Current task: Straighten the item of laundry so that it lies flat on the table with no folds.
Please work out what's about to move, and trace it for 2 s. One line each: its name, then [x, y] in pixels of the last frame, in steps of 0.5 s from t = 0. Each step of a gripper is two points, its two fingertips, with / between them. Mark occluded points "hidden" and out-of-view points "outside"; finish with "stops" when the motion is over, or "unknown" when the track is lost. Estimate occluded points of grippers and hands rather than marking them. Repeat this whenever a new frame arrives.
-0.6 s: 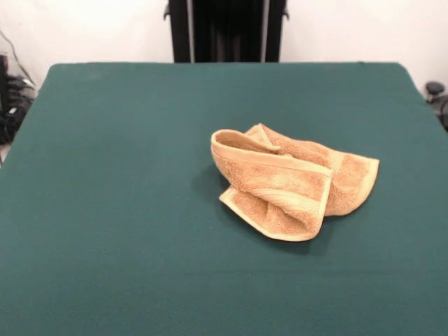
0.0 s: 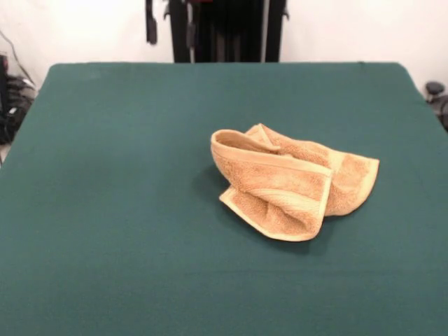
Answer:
gripper: [193, 52]/[164, 50] [216, 107]/[189, 108] [246, 141]/[221, 144] [257, 151]/[233, 155] [256, 167]/[231, 171]

